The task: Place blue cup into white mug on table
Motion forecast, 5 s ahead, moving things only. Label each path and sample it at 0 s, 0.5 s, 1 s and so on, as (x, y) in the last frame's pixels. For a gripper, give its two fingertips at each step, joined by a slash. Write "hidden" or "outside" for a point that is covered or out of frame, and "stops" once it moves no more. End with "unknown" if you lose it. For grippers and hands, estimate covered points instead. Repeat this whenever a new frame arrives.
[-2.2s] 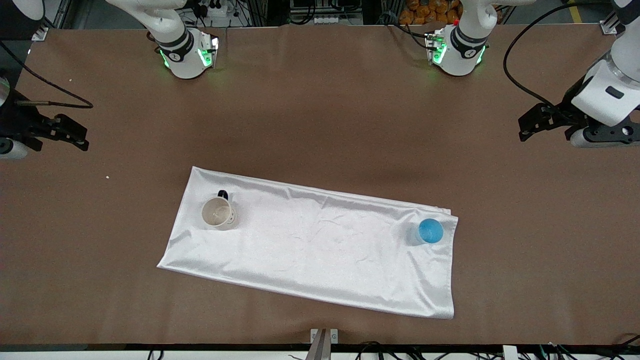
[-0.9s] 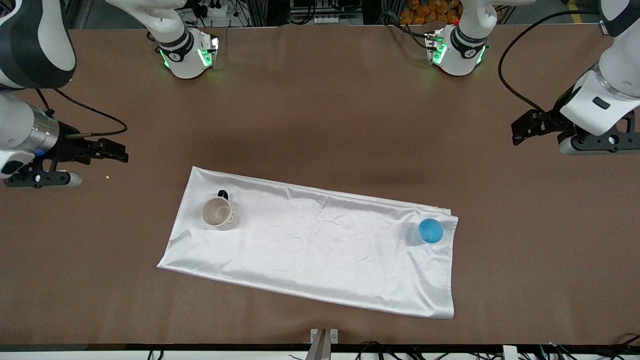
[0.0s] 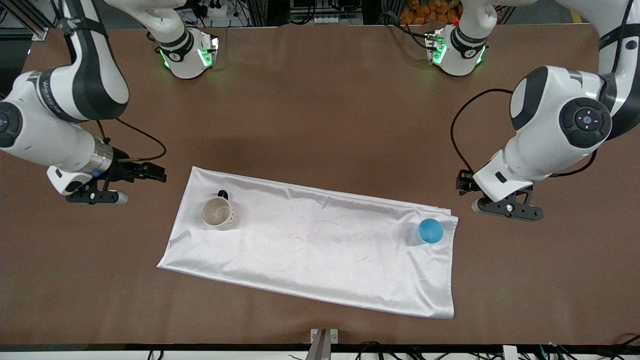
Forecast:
white mug: (219, 212) (219, 212) (219, 212) (219, 212) (216, 216) (213, 220) (218, 220) (242, 204) (274, 179) (307, 154) (311, 148)
blue cup: (429, 232) (429, 232) (429, 232) hidden (429, 232) (430, 233) (432, 235) (441, 225) (457, 209) (473, 193) (483, 155)
robot's left gripper: (461, 193)/(484, 197) (444, 213)/(457, 216) (426, 222)/(441, 226) (413, 222)/(429, 227) (412, 224)/(426, 230) (413, 226)/(422, 229) (419, 229)/(420, 230) (426, 236)/(427, 236) (447, 229)/(448, 230) (466, 186)/(467, 186) (476, 144)/(477, 144)
robot's right gripper: (134, 179)/(164, 179) (178, 182)/(205, 184) (208, 186)/(233, 191) (214, 194)/(237, 200) (210, 202)/(233, 207) (218, 207)/(225, 208) (223, 208)/(225, 208) (255, 192)/(258, 193) (294, 165)/(296, 166) (315, 142)/(316, 142) (319, 136)/(321, 137)

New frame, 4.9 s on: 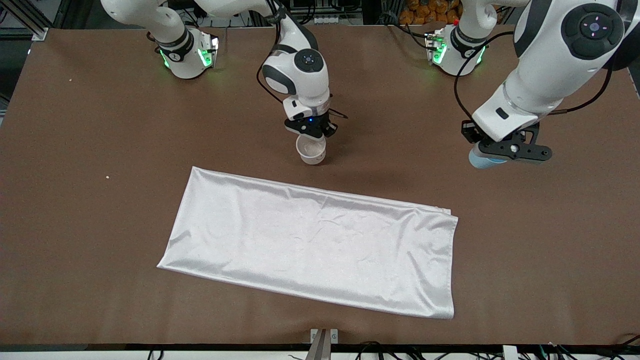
blue cup: (483, 156) (481, 149) (476, 150) (470, 151) (446, 152) (399, 148) (359, 140) (329, 137) (318, 142) stops
robot's left gripper: (475, 149)/(477, 149) (474, 141)/(475, 142) (469, 142)/(471, 143) (464, 143)/(466, 143) (443, 145)/(445, 145) (383, 139)/(384, 139) (340, 135)/(341, 136) (312, 134)/(313, 134) (305, 137)/(306, 137) (303, 140)/(304, 141) (298, 144)/(311, 145)
robot's right gripper: (319, 137)/(321, 137) (321, 134)/(323, 135) (315, 131)/(328, 137) (307, 123)/(330, 137) (270, 157)/(296, 169) (175, 201)/(203, 208) (142, 194)/(171, 198) (100, 170)/(132, 175) (91, 159)/(125, 163) (82, 153)/(118, 157) (71, 154)/(109, 157)

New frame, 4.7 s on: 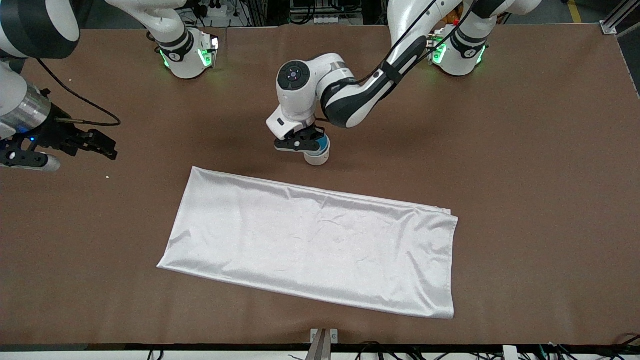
robot's left gripper: (302, 142)/(304, 142) (293, 144)/(314, 146) (301, 139)/(331, 141) (335, 134)/(369, 134) (393, 122)/(430, 122) (458, 127)/(497, 124) (496, 137)/(534, 131) (523, 150)/(559, 139) (518, 155)/(555, 145) (511, 154)/(548, 146) (498, 151)/(537, 145)
robot's right gripper: (77, 153)/(114, 157) (67, 154)/(105, 157) (58, 146)/(97, 150) (57, 142)/(97, 145) (59, 142)/(98, 145) (64, 138)/(103, 142) (67, 135)/(106, 138) (71, 134)/(109, 137) (92, 137)/(129, 140) (115, 142)/(151, 145) (114, 142)/(150, 146)

